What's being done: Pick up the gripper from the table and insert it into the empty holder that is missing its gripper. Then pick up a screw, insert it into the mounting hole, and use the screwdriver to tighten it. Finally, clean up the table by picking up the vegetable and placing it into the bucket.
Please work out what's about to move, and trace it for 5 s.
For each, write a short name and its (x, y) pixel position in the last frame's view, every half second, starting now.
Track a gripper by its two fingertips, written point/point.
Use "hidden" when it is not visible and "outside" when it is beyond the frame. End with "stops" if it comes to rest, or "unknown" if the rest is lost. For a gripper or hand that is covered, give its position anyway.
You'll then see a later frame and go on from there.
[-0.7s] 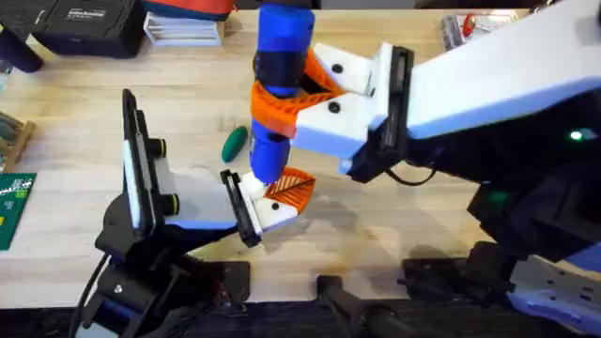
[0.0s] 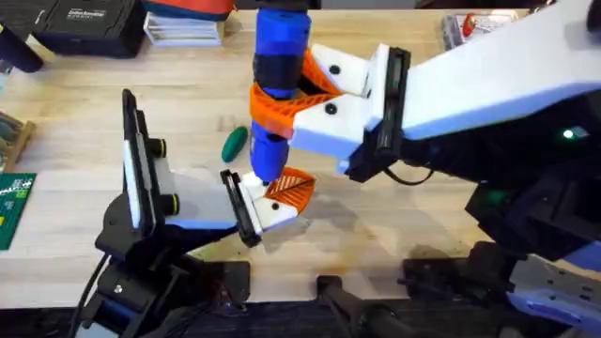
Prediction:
blue electric screwdriver: (277, 88) (301, 74) (325, 60) (345, 49) hidden (426, 95) stops
left gripper: (314, 177)/(315, 180) (314, 177)/(315, 180) (314, 177)/(315, 180) (315, 177)/(316, 180) (315, 177)/(316, 180) (315, 177)/(316, 180) (307, 163)/(323, 196) (292, 143)/(325, 193) (187, 96)/(250, 114) (178, 101)/(239, 115) (206, 126)/(254, 134)
right gripper: (251, 92)/(277, 65) (277, 72)/(302, 47) (303, 52)/(327, 29) (336, 42)/(357, 21) (398, 72)/(411, 54) (412, 98)/(424, 74) (399, 96)/(432, 56) (383, 76)/(435, 26) (377, 77)/(431, 30) stops

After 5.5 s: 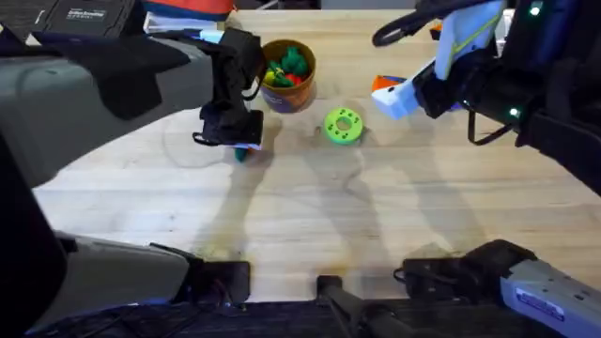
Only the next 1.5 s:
green toy cucumber: (241, 143) (230, 112) (273, 54) (280, 64)
left gripper: (231, 142)/(252, 144) (219, 110)/(241, 113) (263, 53)/(284, 54) (249, 65)/(297, 65)

